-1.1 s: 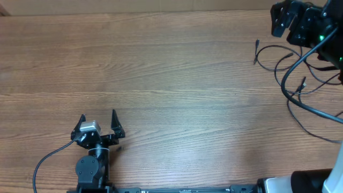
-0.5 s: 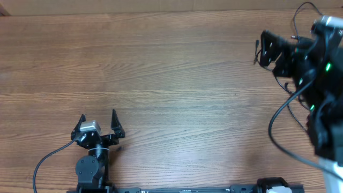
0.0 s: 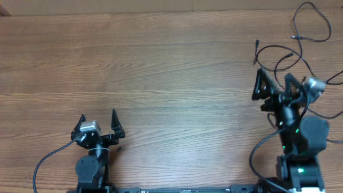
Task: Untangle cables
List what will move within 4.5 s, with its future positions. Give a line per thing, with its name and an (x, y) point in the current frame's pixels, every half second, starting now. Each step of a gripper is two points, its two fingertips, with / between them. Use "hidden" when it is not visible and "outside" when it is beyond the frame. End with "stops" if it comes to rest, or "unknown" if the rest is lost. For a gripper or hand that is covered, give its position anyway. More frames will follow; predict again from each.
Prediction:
robot's right gripper: (261, 72)/(286, 76) (260, 97)/(281, 101) (260, 104)/(282, 110) (251, 107)/(278, 106) (249, 108)/(277, 106) (242, 110)/(270, 105) stops

